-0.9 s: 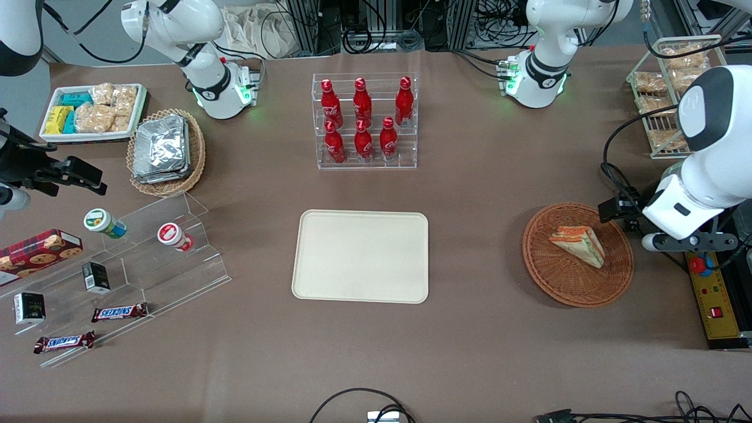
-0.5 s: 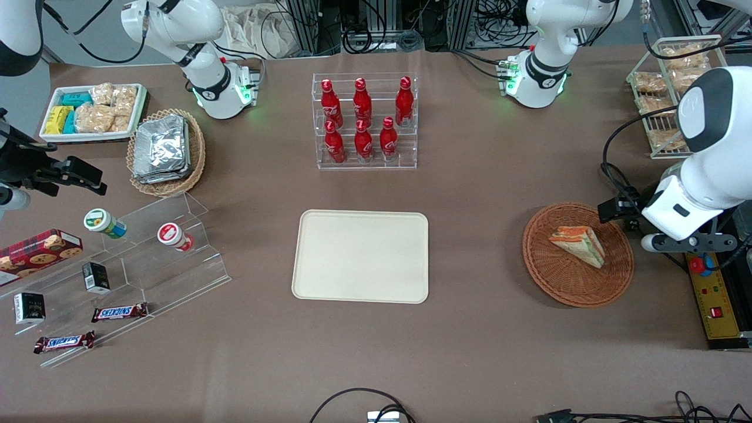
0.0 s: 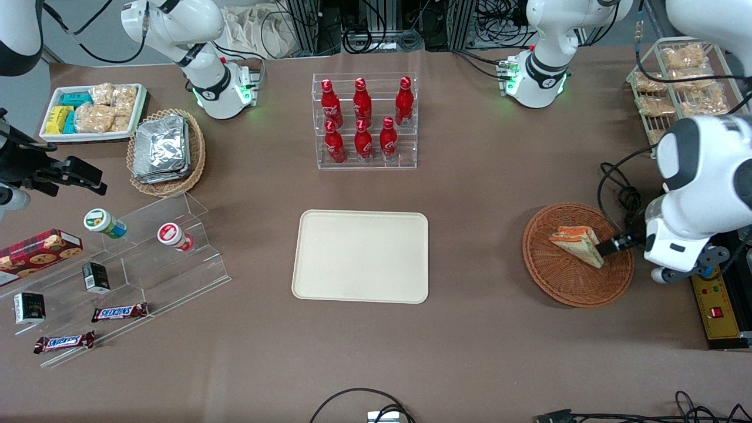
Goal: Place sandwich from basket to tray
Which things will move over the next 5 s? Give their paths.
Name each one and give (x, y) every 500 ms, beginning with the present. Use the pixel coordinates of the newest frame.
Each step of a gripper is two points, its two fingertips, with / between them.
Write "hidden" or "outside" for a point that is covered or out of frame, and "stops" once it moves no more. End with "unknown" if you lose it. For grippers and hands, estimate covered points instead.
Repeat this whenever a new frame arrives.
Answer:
wrapped triangular sandwich: (579, 244) (579, 243) (579, 241) (579, 243) (580, 240) (582, 235) (586, 244) (549, 242) (462, 241) (414, 248) (402, 250)
gripper: (602, 251)/(637, 235) (579, 258)/(598, 232) (578, 255)/(595, 228) (589, 251)/(607, 223) (579, 245)/(597, 218) (585, 245)/(594, 229) (594, 251)/(600, 242) (570, 251)/(577, 247) (466, 239)/(473, 238) (410, 244)/(416, 244) (406, 246)/(412, 246)

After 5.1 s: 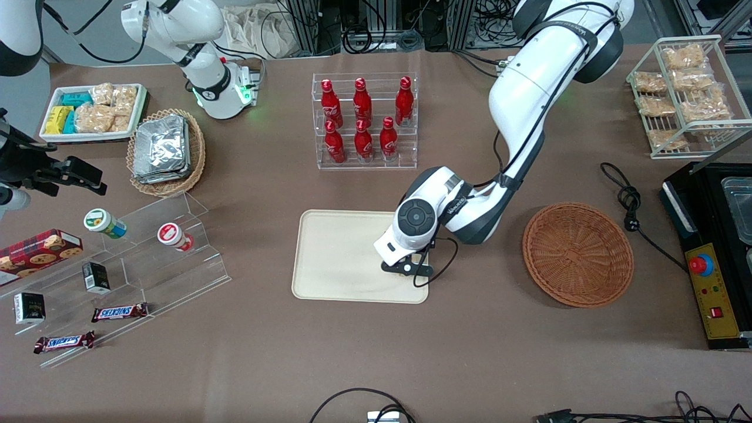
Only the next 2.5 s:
gripper: (406, 246)/(412, 246) (395, 249)/(421, 252) (423, 239)/(457, 239) (489, 215)/(527, 213) (581, 221)/(622, 210) (587, 216)/(626, 205)

